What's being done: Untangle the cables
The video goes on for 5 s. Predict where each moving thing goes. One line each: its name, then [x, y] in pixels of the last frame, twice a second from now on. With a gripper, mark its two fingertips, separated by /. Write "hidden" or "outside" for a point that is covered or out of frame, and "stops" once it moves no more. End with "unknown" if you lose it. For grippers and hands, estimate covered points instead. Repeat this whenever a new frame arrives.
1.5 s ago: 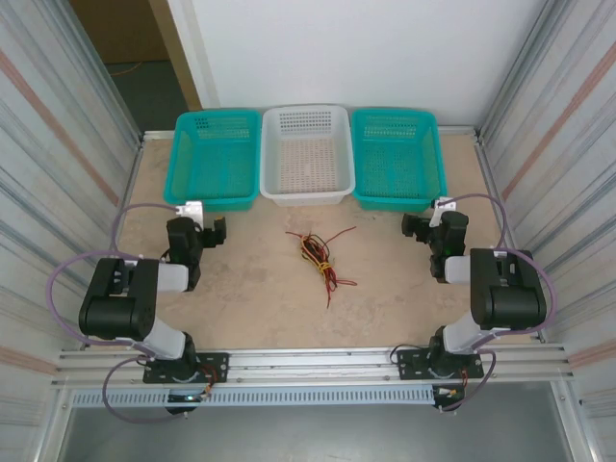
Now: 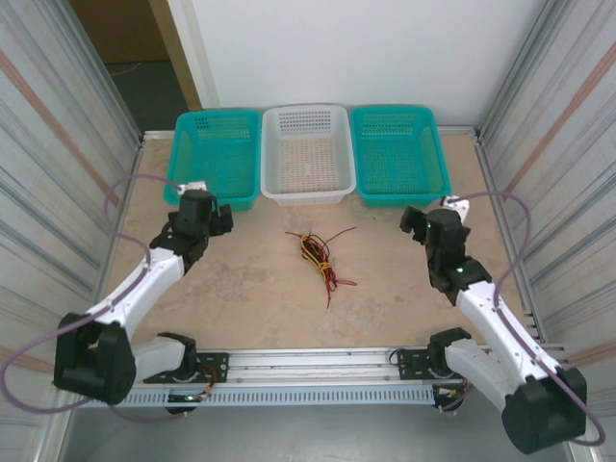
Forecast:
yellow cable: [319, 260] [319, 260] [319, 260] [319, 260] [317, 257] [304, 238] [295, 242] [291, 238] [287, 233] stops
yellow cable: [314, 251] [314, 251] [314, 251] [314, 251] [310, 250] [298, 230] [288, 235] [283, 231] [278, 225] stops
black cable: [317, 253] [317, 253] [317, 253] [317, 253] [314, 249] [303, 228] [293, 233] [289, 230] [284, 226] stops
black cable: [316, 251] [316, 251] [316, 251] [316, 251] [312, 248] [301, 227] [291, 232] [287, 229] [282, 225] stops
red cable: [323, 261] [323, 261] [323, 261] [323, 261] [321, 259] [310, 239] [301, 242] [297, 236] [292, 227] stops
red cable: [321, 267] [321, 267] [321, 267] [321, 267] [321, 263] [309, 242] [300, 246] [297, 243] [293, 237] stops
robot's left gripper: [187, 215]/[221, 211] [209, 231]/[239, 223] [229, 235]/[256, 226] [239, 243]/[262, 233] [257, 251]/[281, 237] [274, 239]/[294, 220] [281, 237]/[295, 221] [286, 232]/[292, 225] [279, 222]/[282, 218] stops
robot's right gripper: [415, 210]/[449, 223] [359, 243]/[395, 246] [312, 276]/[339, 268] [319, 276]/[334, 271] [328, 267]/[330, 266] [316, 246]/[318, 245] [307, 250]/[308, 249] [306, 251]/[307, 250] [303, 246]/[323, 234] [307, 224]/[324, 218] [299, 227]/[312, 221]

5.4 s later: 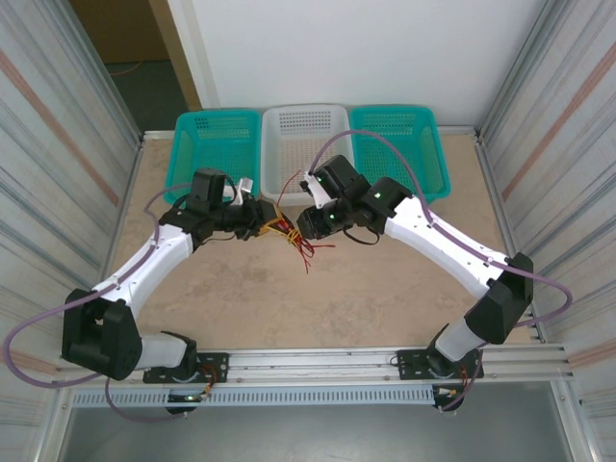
yellow cable: [287, 233] [292, 228] [294, 215] [290, 193] [314, 164] [341, 137] [345, 154] [335, 178] [315, 180] [303, 176] [297, 169]
yellow cable: [278, 225] [283, 221] [282, 207] [274, 181] [261, 193] [249, 211] [269, 237] [282, 246] stops
black cable: [284, 226] [288, 222] [287, 207] [278, 181] [264, 191] [252, 208] [274, 237] [290, 254] stops
black cable: [282, 225] [286, 220] [285, 205] [275, 179] [262, 190] [250, 208] [272, 236] [287, 252] stops
red cable: [293, 227] [297, 223] [295, 208] [285, 182] [272, 190] [261, 205] [282, 235] [297, 251] stops
red cable: [293, 237] [297, 232] [296, 217] [290, 190] [275, 199] [261, 215] [279, 244] [289, 259] stops
robot's left gripper: [279, 221]/[282, 218] [280, 221]/[282, 217] [287, 199]/[289, 196] [270, 171]/[271, 168] [254, 175]/[255, 171] [238, 206]/[240, 203] [264, 237]/[267, 234] [271, 230]/[288, 215] [268, 203]/[280, 197] [278, 197]/[286, 195] [278, 192]/[279, 192]
robot's right gripper: [302, 228]/[310, 225] [310, 223]/[310, 222] [324, 204]/[325, 204] [315, 223]/[316, 223] [326, 214]/[326, 215] [377, 149]/[378, 149] [392, 158]/[392, 158] [365, 184]/[366, 184] [349, 185]/[349, 185] [338, 183]/[339, 183] [338, 179]/[343, 180]

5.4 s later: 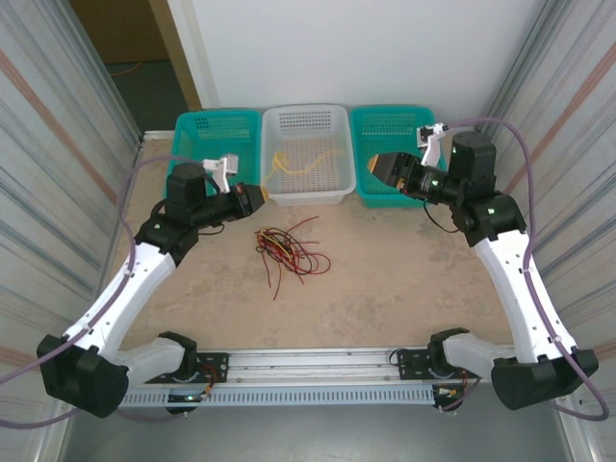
yellow cable: [294, 165] [214, 139] [217, 160] [218, 173] stops
yellow cable: [279, 247] [279, 247] [279, 247] [279, 247] [279, 247] [279, 247] [279, 247] [279, 247] [280, 246] [285, 247] [291, 251]
black cable: [287, 252] [287, 252] [287, 252] [287, 252] [287, 252] [287, 252] [287, 252] [287, 252] [289, 244] [295, 231] [312, 204]
black cable: [284, 251] [284, 251] [284, 251] [284, 251] [284, 251] [284, 251] [284, 251] [284, 251] [285, 249] [290, 247] [297, 250]
red cable: [295, 252] [295, 252] [295, 252] [295, 252] [295, 252] [295, 252] [295, 252] [295, 252] [299, 253] [305, 253] [312, 253]
red cable: [286, 258] [286, 258] [286, 258] [286, 258] [286, 258] [286, 258] [286, 258] [286, 258] [289, 258] [296, 256] [304, 258]
robot's left gripper: [267, 194]/[267, 194] [204, 168]/[204, 167] [197, 168]/[204, 146] [205, 189]/[217, 170] [235, 241]/[246, 232] [243, 247]/[254, 239] [247, 248]/[258, 240] [254, 255]/[267, 244] [262, 249]/[272, 242] [270, 249]/[270, 249] [280, 244]/[280, 244]
robot's right gripper: [371, 164]/[383, 170] [345, 188]/[359, 192] [332, 202]/[347, 204] [321, 216]/[336, 217] [289, 253]/[299, 251] [299, 250]/[310, 248] [303, 253]/[312, 251] [309, 265]/[314, 264] [307, 260]/[307, 260] [297, 212]/[298, 212] [318, 194]/[319, 194]

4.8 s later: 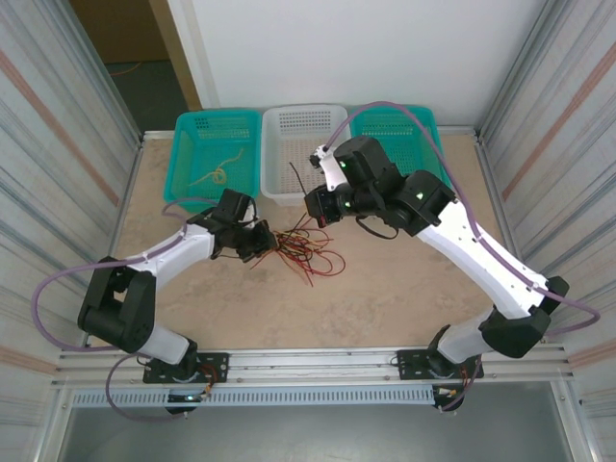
black cable: [302, 220] [327, 178] [356, 138] [398, 116] [400, 145] [397, 163] [396, 176] stops
black cable: [295, 247] [299, 255] stops
red cable: [303, 254] [306, 264] [309, 271] stops
robot's left gripper: [276, 247]/[276, 247] [268, 255]/[279, 248] [264, 258]/[276, 250] [259, 256]/[270, 249] [253, 248]/[265, 241] [258, 251]/[271, 244] [274, 257]/[284, 253] [263, 255]/[276, 254] [281, 246]/[295, 251] [285, 249]/[291, 252] [287, 247]/[287, 248]
robot's right gripper: [308, 202]/[308, 201] [363, 136]/[363, 136] [385, 112]/[386, 112] [434, 66]/[434, 66] [411, 108]/[418, 111] [385, 136]/[422, 141] [336, 231]/[348, 232] [316, 250]/[326, 250] [319, 244]/[330, 245] [327, 234]/[337, 237] [325, 233]/[337, 236]

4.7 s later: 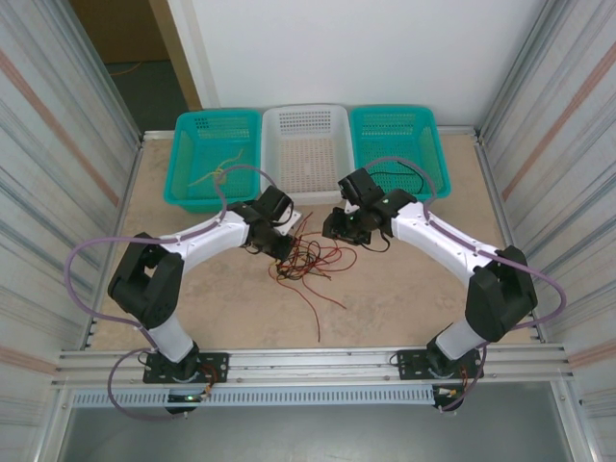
yellow cable: [290, 254] [288, 242] [283, 223] [277, 205] [273, 198] [271, 197] [269, 195] [236, 172] [203, 141] [189, 110] [211, 134]
robot's left gripper: [287, 252]/[287, 252] [288, 234]/[288, 234] [283, 213]/[284, 213] [273, 182]/[274, 182] [257, 167]/[257, 167] [209, 168]/[209, 167] [203, 185]/[203, 185] [200, 179]/[200, 178] [170, 119]/[170, 118] [154, 94]/[154, 93] [194, 135]/[194, 134]
robot's right gripper: [327, 234]/[337, 237] [313, 236]/[327, 239] [297, 239]/[318, 242] [282, 241]/[304, 245] [302, 241]/[310, 243] [339, 229]/[340, 230] [377, 196]/[377, 197] [389, 186]/[396, 201] [390, 179]/[400, 193] [364, 194]/[377, 205] [363, 196]/[375, 206]

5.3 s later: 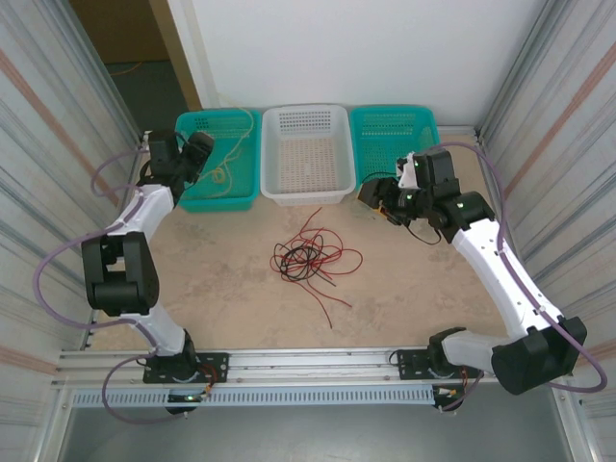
robot's left gripper: [200, 161]/[209, 142] [201, 155]/[222, 138] [259, 219]/[282, 218] [267, 246]/[289, 247] [254, 253]/[269, 251] [263, 256]/[275, 253] [264, 255]/[275, 252] [266, 252]/[278, 249] [273, 254]/[287, 248] stops
robot's right gripper: [359, 196]/[371, 205] [344, 202]/[364, 211] [327, 220]/[350, 223] [328, 237]/[349, 241] [327, 244]/[345, 248] [319, 262]/[338, 262] [325, 233]/[339, 234] [334, 243]/[349, 243] [324, 242]/[339, 240] [315, 244]/[326, 243] [318, 249]/[318, 249]

